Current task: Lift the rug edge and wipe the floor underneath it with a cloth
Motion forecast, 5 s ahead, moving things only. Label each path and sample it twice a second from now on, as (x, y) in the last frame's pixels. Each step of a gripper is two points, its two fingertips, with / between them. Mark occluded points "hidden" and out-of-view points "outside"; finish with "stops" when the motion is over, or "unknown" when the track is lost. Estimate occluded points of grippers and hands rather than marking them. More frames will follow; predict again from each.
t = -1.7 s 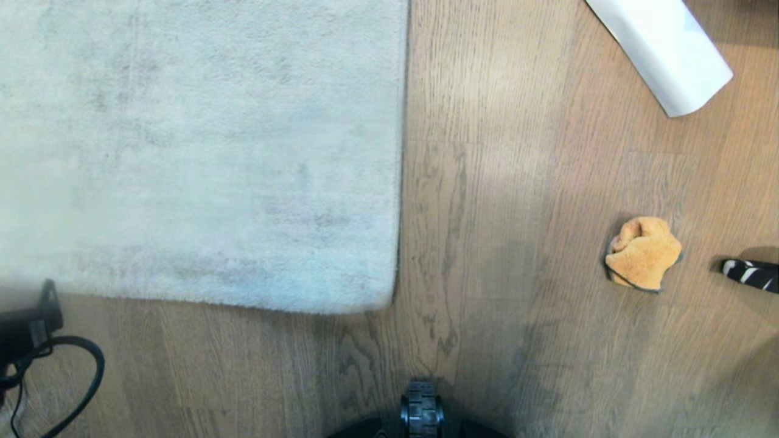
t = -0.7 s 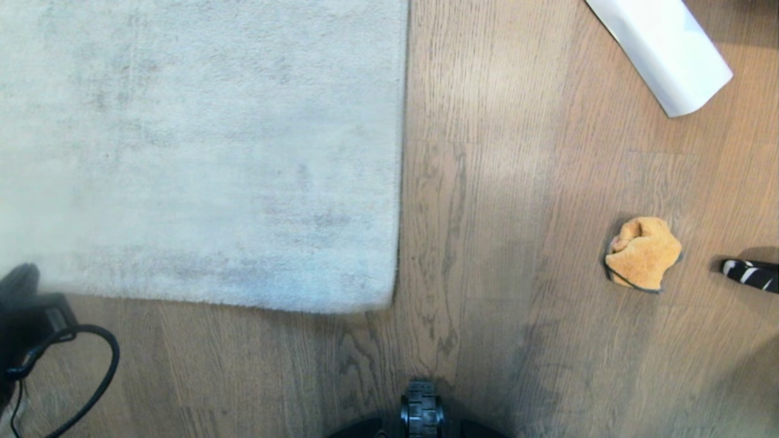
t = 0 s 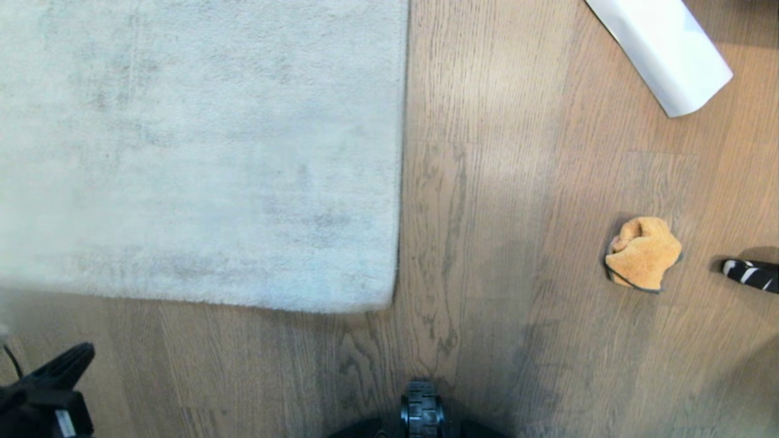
robot's left gripper: (92, 352)/(95, 352) (83, 410)/(85, 410) outside outside stops

